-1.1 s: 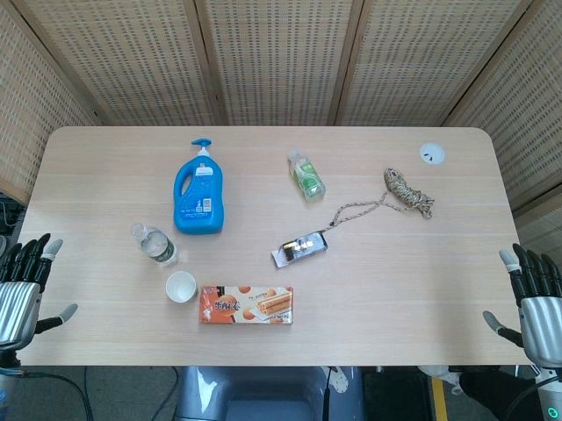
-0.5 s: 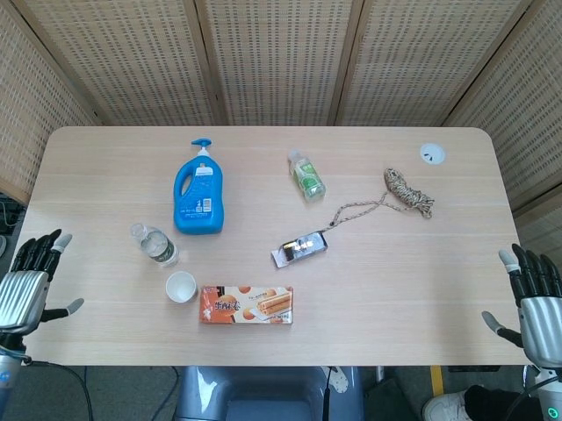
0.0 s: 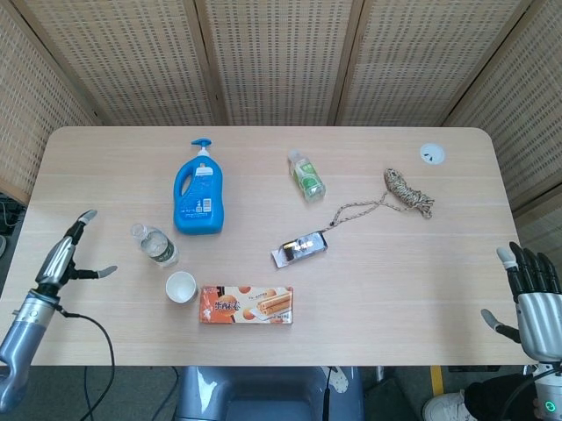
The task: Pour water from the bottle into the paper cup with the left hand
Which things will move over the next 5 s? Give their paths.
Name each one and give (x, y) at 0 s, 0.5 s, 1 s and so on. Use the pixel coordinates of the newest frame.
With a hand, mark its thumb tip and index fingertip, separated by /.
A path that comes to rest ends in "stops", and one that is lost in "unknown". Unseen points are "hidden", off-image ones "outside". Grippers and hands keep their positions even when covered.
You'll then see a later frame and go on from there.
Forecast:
clear water bottle with dark green label: (155, 245) (155, 245) (155, 245) (156, 243) (147, 238) (128, 245) (119, 263) (117, 266) (120, 263) stops
left robot hand: (116, 268)/(96, 211) (144, 261)/(126, 208) (165, 261)/(154, 206) (171, 256)/(164, 216) (161, 249)/(160, 227) (140, 257)/(143, 232) (125, 276)/(135, 252) (123, 279)/(135, 258) (128, 278)/(140, 258) stops

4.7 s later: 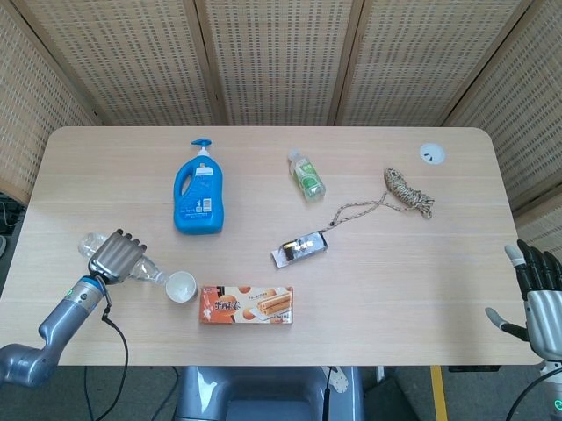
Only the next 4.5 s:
clear water bottle with dark green label: (120, 260) (121, 259) (126, 260) (132, 250) (138, 232) (148, 231) (161, 238) (163, 245) (164, 248) (163, 249)
left robot hand: (128, 275)/(140, 256) (129, 274)/(140, 255) (133, 274)/(142, 253) (143, 262)/(144, 237) (155, 245)/(150, 220) (164, 245)/(162, 222) (176, 248)/(173, 221) (176, 256)/(166, 208) (173, 261)/(158, 204) (142, 262)/(128, 202)

